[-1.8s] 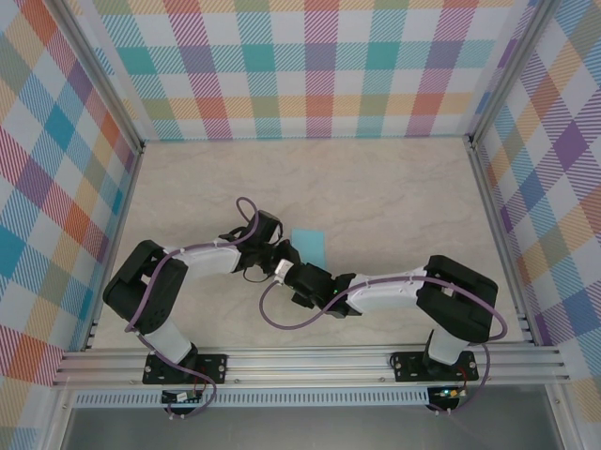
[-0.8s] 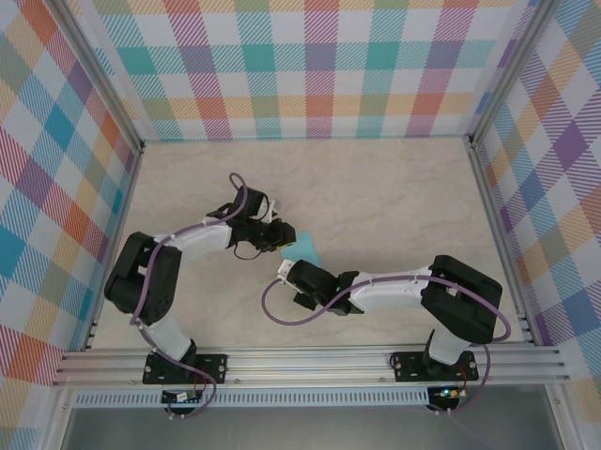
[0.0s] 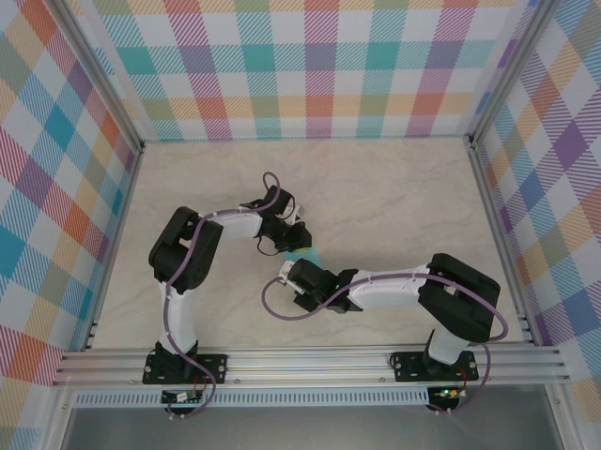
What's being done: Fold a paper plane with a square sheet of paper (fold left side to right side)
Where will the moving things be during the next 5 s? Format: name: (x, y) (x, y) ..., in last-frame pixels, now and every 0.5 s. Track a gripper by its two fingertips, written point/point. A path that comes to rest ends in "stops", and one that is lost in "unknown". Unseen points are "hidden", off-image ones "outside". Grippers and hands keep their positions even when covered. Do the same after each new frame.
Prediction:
robot's left gripper: (310, 248)/(312, 247) (310, 248)/(311, 248) (312, 248)/(313, 247) (312, 248)/(313, 247) (312, 248)/(312, 247) (312, 248)/(312, 247) (312, 248)/(312, 248) (312, 248)/(312, 248) (312, 248)/(312, 248) (309, 247)/(312, 246) (288, 225)/(292, 224)
robot's right gripper: (301, 287)/(301, 287) (307, 279)/(307, 279) (311, 275)/(311, 275) stops

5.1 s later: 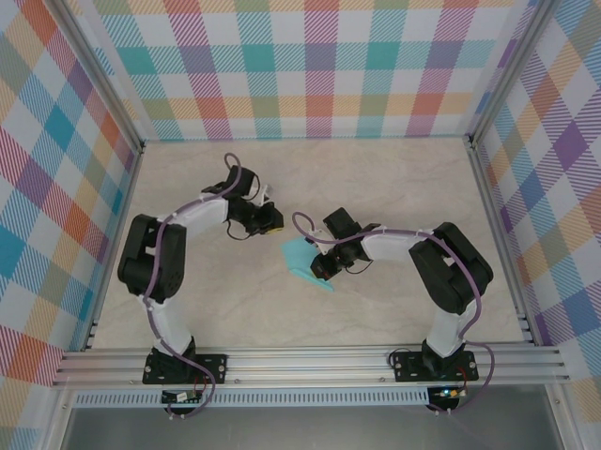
robot's left gripper: (283, 228)/(285, 227) (304, 261)/(305, 261) (304, 265)/(305, 265) (302, 272)/(302, 271) stops
robot's right gripper: (314, 273)/(314, 273) (313, 273)/(313, 273) (313, 273)/(313, 273) (313, 273)/(313, 273) (312, 274)/(313, 273) (313, 265)/(321, 260) (314, 287)/(318, 286) (317, 289)/(321, 288) (322, 291)/(325, 291) (325, 281)/(325, 281) (322, 287)/(322, 287)

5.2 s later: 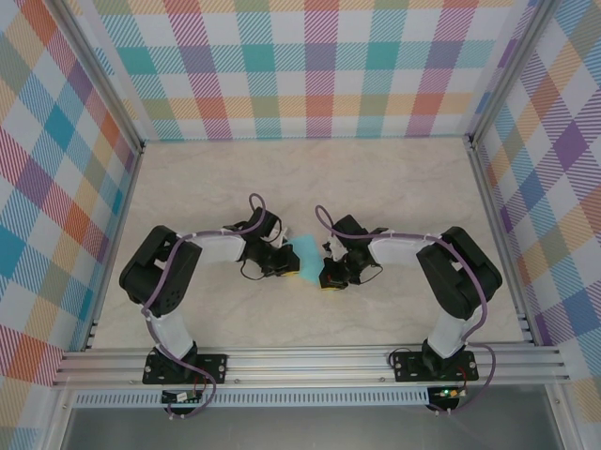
robot's left gripper: (298, 271)/(300, 271) (313, 280)/(313, 280) (317, 282)/(317, 282) (314, 282)/(314, 282) (290, 269)/(290, 269) (271, 260)/(273, 260) (266, 263)/(271, 261) (281, 270)/(291, 265) (285, 267)/(297, 262) (300, 257)/(305, 254) (302, 252)/(306, 250)
robot's right gripper: (323, 288)/(323, 288) (323, 288)/(323, 288) (323, 288)/(323, 288) (323, 288)/(323, 288) (323, 288)/(323, 288) (323, 289)/(323, 289) (323, 291)/(323, 291) (328, 290)/(328, 290) (335, 277)/(346, 274) (328, 291)/(341, 281) (320, 291)/(331, 279)

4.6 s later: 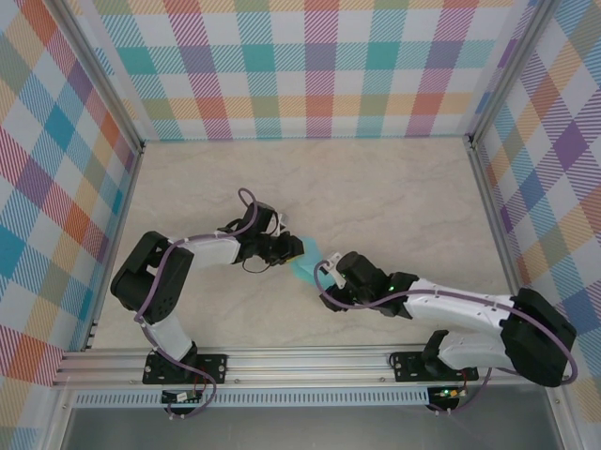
robot's left gripper: (301, 255)/(305, 253) (303, 251)/(307, 249) (300, 253)/(307, 249) (281, 242)/(295, 235) (276, 259)/(286, 253) (300, 266)/(307, 263) (307, 268)/(314, 264) stops
robot's right gripper: (325, 293)/(337, 281) (318, 288)/(329, 276) (319, 281)/(324, 275) stops

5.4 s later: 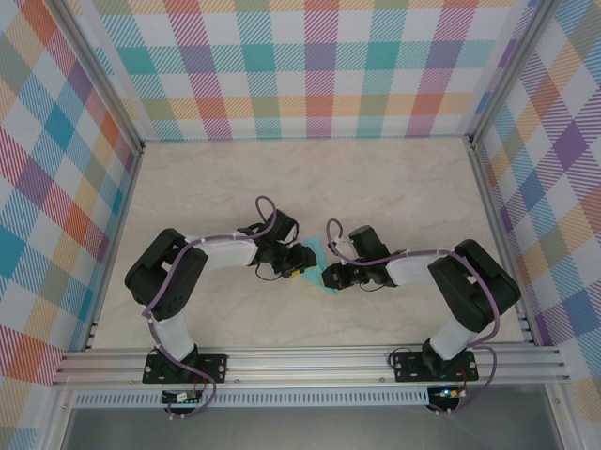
robot's left gripper: (304, 271)/(314, 267) (304, 271)/(314, 267) (304, 271)/(314, 267) (304, 271)/(314, 267) (304, 271)/(314, 267) (304, 271)/(314, 267) (304, 271)/(314, 267) (304, 271)/(314, 267) (304, 271)/(315, 266) (313, 256)/(319, 254) (321, 257)/(324, 256)

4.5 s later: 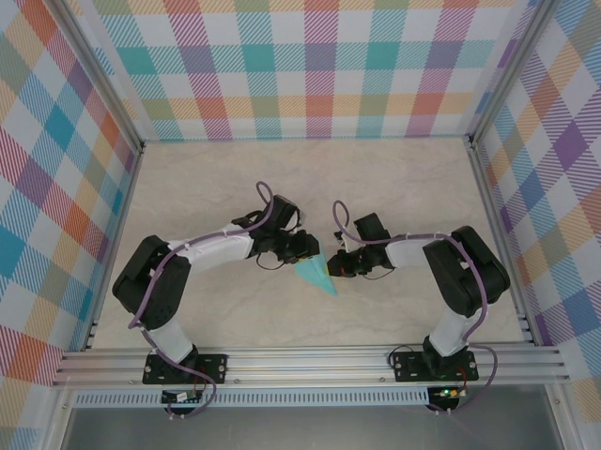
robot's left gripper: (312, 256)/(318, 254) (321, 257)/(324, 256) (314, 258)/(316, 257) (313, 258)/(316, 257) (313, 258)/(315, 257) (313, 258)/(315, 257) (313, 258)/(315, 257) (313, 258)/(315, 257) (314, 258)/(315, 257) (313, 258)/(315, 257) (296, 242)/(298, 242)
robot's right gripper: (327, 273)/(327, 273) (327, 273)/(327, 273) (327, 273)/(327, 273) (327, 271)/(331, 271) (321, 274)/(324, 274) (322, 285)/(325, 285) (323, 287)/(326, 286) (332, 298)/(335, 298) (331, 288)/(334, 288) (327, 286)/(327, 286) (328, 287)/(328, 287)

